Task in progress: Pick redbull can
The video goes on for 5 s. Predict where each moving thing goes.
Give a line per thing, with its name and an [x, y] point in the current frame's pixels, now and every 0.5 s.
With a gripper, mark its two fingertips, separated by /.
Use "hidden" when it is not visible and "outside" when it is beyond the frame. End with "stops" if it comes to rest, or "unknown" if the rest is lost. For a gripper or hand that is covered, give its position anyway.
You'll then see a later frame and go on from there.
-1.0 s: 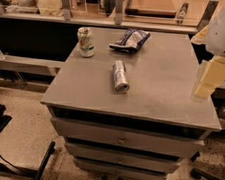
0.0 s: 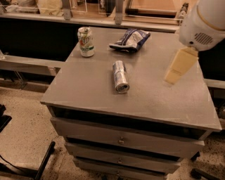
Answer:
silver Red Bull can: [121, 77] [121, 77] [121, 77] [121, 77] [121, 77] [121, 77] [121, 77] [121, 77] [125, 76] [122, 72] [118, 67]
robot gripper: [168, 85]/[176, 33] [141, 70]/[163, 30] [127, 64]/[160, 35] [117, 64]/[158, 43] [106, 66]/[151, 56] [100, 68]/[146, 62] [98, 72]/[143, 67] [108, 75]/[133, 71] [115, 76]/[129, 71] [111, 71]/[124, 66] [107, 66]/[119, 61]

